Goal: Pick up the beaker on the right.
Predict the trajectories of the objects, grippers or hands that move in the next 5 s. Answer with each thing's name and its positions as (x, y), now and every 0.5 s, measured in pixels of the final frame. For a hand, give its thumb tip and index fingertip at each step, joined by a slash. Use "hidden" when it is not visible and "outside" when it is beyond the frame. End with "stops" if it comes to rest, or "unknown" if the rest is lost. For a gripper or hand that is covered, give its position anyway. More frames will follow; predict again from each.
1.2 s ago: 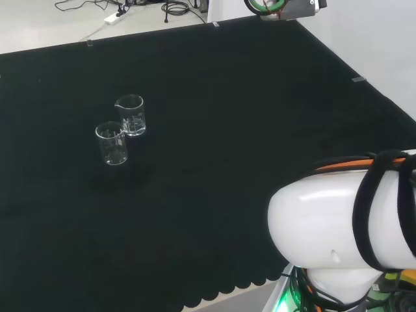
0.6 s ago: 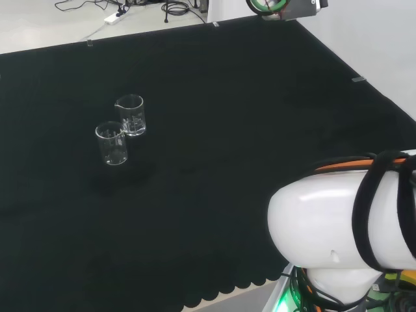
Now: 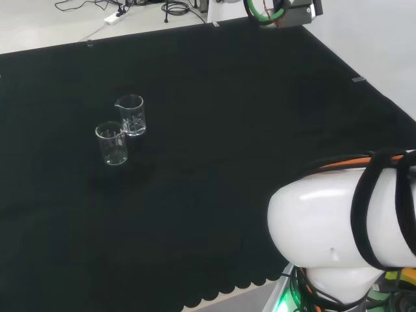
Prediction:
white robot hand: outside outside (196, 27)/(205, 0) (184, 53)/(192, 18) (171, 63)/(176, 30) (156, 76)/(158, 45) (149, 89)/(148, 59) (145, 98)/(144, 68) (143, 105)/(142, 74) (141, 111)/(139, 80) (139, 116)/(136, 85)

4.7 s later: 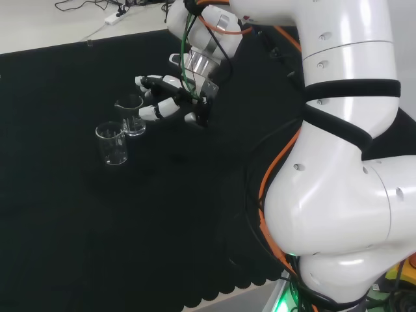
clear glass beaker with liquid: (131, 115) (131, 115) (131, 115) (131, 115) (131, 115) (131, 115) (131, 115) (131, 115) (131, 116) (131, 115) (134, 100)
white robot hand: (140, 114)/(137, 82) (138, 117)/(135, 86) (135, 118)/(132, 87) (131, 118)/(127, 88) (129, 118)/(125, 89) (126, 118)/(122, 91) (125, 119)/(120, 92) (123, 119)/(119, 95) (121, 120)/(120, 101) (118, 119)/(121, 103) (121, 106)/(124, 87)

